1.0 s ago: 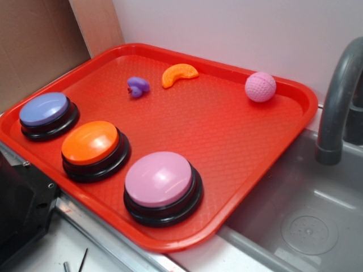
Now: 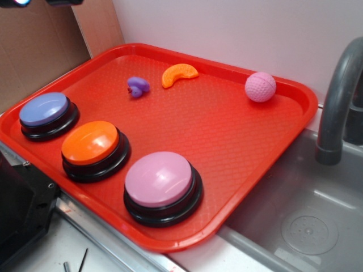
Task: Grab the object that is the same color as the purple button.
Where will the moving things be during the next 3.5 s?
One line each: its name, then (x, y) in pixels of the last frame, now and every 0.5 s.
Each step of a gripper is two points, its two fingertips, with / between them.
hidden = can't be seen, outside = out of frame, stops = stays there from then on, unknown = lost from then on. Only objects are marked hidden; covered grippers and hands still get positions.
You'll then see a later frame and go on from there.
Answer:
small purple toy duck: (138, 87) (138, 87) (138, 87) (137, 87) (131, 87) (128, 79) (130, 34) (104, 2)
robot's right gripper: (25, 3)/(68, 1) (76, 35)/(122, 24) (107, 65)/(149, 54) (119, 91)/(157, 81) (121, 98)/(153, 90) (121, 94)/(148, 89) (124, 50)/(152, 52) outside

